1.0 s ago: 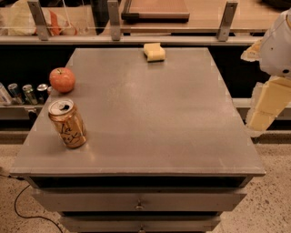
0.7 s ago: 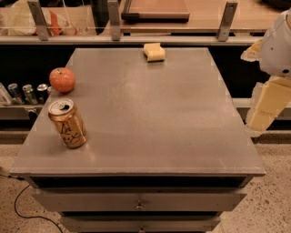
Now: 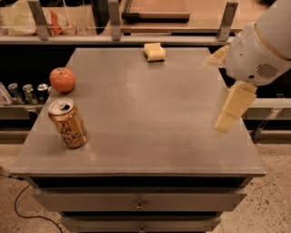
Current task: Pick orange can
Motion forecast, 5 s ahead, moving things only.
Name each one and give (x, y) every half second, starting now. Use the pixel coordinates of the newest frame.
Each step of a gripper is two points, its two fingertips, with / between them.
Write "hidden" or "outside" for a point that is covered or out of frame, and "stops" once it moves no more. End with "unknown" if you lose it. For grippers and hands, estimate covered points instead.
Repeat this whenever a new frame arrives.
orange soda can: (68, 123) (68, 123) (68, 123) (68, 123) (68, 123) (68, 123) (68, 123) (67, 124) (65, 125) (65, 123) (71, 114)
robot gripper: (205, 62)/(216, 134) (169, 70)/(177, 139) (150, 76)/(153, 142) (141, 80)/(140, 145) (125, 85)/(121, 146) (108, 90)/(100, 150) (89, 95)/(76, 157) (75, 99)/(62, 154) (63, 107)/(50, 141) (63, 108)/(51, 136) (69, 98)/(58, 127)

